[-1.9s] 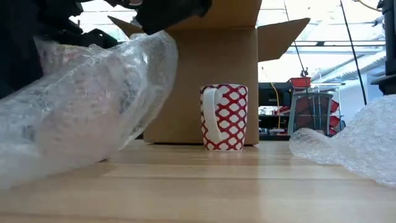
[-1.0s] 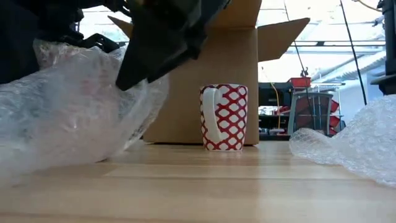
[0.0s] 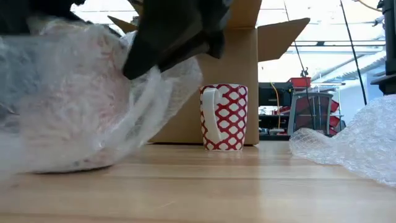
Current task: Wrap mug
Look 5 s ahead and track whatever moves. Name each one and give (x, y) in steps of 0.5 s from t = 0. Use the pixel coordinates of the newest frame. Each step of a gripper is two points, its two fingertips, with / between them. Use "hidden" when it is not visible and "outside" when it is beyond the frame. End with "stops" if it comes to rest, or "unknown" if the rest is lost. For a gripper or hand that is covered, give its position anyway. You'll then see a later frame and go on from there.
clear bubble wrap sheet: (84, 97) (93, 91) (99, 90) (97, 91) (88, 92) (82, 93) (81, 91) (80, 92) stops
left gripper: (15, 115)/(31, 111) (12, 111)/(28, 108) (12, 111)/(28, 108) (16, 102)/(31, 101) (26, 80)/(40, 84) (29, 67)/(43, 73) (9, 86)/(25, 87) (13, 82)/(27, 85) (7, 76)/(20, 81) (3, 72)/(15, 78) (3, 78)/(16, 82)
right gripper: (127, 77)/(158, 72) (146, 57)/(172, 63) (179, 23)/(191, 38) (198, 21)/(209, 26) (142, 28)/(171, 35) (98, 32)/(141, 42) (98, 29)/(141, 39) (100, 42)/(142, 47) (98, 38)/(141, 45) (96, 36)/(140, 43) (96, 36)/(140, 43)

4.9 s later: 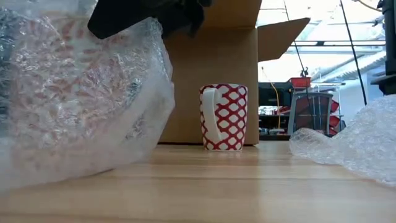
orange floral mug: (71, 95) (71, 95) (71, 95) (72, 95) (74, 95) (86, 94) (90, 94) (85, 94) (78, 93) (76, 95) (84, 97)
clear bubble wrap sheet: (78, 92) (78, 92) (78, 91) (78, 91) (78, 92) (81, 96) (82, 97) (80, 103) (75, 101) stops
left gripper: (3, 77)/(16, 82) (3, 81)/(17, 84) (4, 83)/(18, 85) (5, 86)/(19, 87) (7, 89)/(22, 89) (18, 98)/(33, 95) (22, 104)/(37, 99) (16, 104)/(32, 100) (15, 99)/(32, 97) (18, 72)/(37, 75) (26, 65)/(44, 69)
right gripper: (96, 37)/(140, 43) (95, 36)/(140, 43) (112, 26)/(145, 36) (130, 15)/(150, 29) outside (71, 45)/(124, 55) (71, 46)/(124, 55) (61, 36)/(114, 49) (118, 14)/(134, 22) (95, 40)/(129, 47) (86, 52)/(129, 57)

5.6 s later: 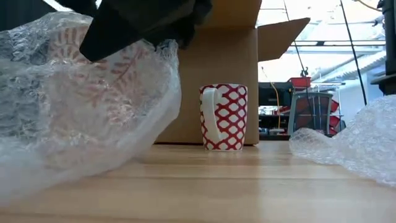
orange floral mug: (97, 97) (95, 96) (92, 96) (90, 97) (90, 96) (69, 94) stops
clear bubble wrap sheet: (80, 103) (79, 105) (78, 104) (77, 104) (77, 104) (74, 99) stops
left gripper: (37, 65)/(53, 69) (36, 47)/(54, 55) (58, 71)/(68, 74) (43, 96)/(57, 93) (47, 93)/(59, 92) (45, 37)/(61, 47) (28, 49)/(43, 57) (11, 61)/(26, 67) (1, 68)/(16, 73) stops
right gripper: (88, 59)/(132, 62) (83, 55)/(127, 59) (94, 33)/(129, 45) (129, 37)/(139, 42) (121, 40)/(146, 47) (129, 44)/(156, 52) (106, 41)/(143, 51) (83, 39)/(129, 50) (69, 37)/(121, 50) stops

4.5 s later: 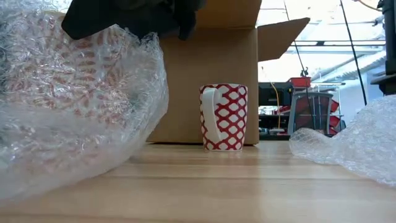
orange floral mug: (68, 96) (69, 96) (68, 96) (68, 96) (66, 95) (59, 92) (54, 90) (54, 91) (53, 94) (57, 96) (61, 97)
left gripper: (1, 68)/(16, 73) (2, 68)/(17, 73) (3, 62)/(18, 68) (5, 56)/(20, 64) (6, 53)/(21, 61) outside outside outside outside outside outside
right gripper: (69, 37)/(121, 50) (71, 38)/(122, 50) (71, 39)/(123, 51) (71, 40)/(123, 51) (71, 40)/(123, 51) outside outside (80, 11)/(119, 31) (50, 34)/(111, 48) (42, 47)/(112, 57) (45, 53)/(116, 61)

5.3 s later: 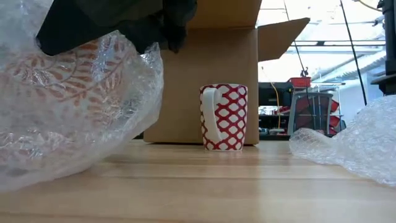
orange floral mug: (62, 97) (64, 98) (76, 99) (76, 99) (74, 101) (72, 102) (69, 100) (69, 99) (65, 98) (67, 98) (69, 98)
left gripper: outside outside (15, 77)/(30, 79) (18, 81)/(33, 82) (14, 85)/(30, 85) (9, 88)/(25, 88) (7, 90)/(23, 90) (10, 90)/(25, 90) (6, 90)/(22, 90) stops
right gripper: (45, 53)/(116, 61) (47, 56)/(119, 63) (113, 28)/(124, 32) (77, 21)/(105, 29) (59, 51)/(118, 55) (44, 65)/(121, 68) (35, 53)/(113, 60) (37, 47)/(111, 56) outside outside (63, 17)/(118, 37)

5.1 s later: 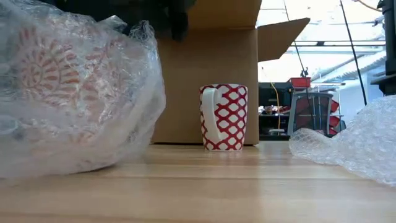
orange floral mug: (69, 98) (66, 98) (66, 98) (73, 98) (79, 97) (79, 96) (79, 96) (82, 97) (85, 97) stops
left gripper: (6, 90)/(22, 90) (4, 88)/(19, 88) (4, 86)/(19, 87) (7, 85)/(23, 86) (11, 84)/(27, 86) (11, 81)/(27, 84) (10, 81)/(26, 84) (12, 83)/(28, 85) (14, 87)/(30, 87) (14, 88)/(30, 88) (16, 93)/(31, 92)
right gripper: (63, 17)/(118, 37) (55, 26)/(116, 42) (49, 33)/(118, 45) (49, 37)/(126, 45) (49, 41)/(133, 46) (87, 24)/(128, 31) (94, 11)/(119, 17) (80, 36)/(127, 44) (75, 46)/(130, 52) (75, 46)/(130, 52) (74, 43)/(130, 51)

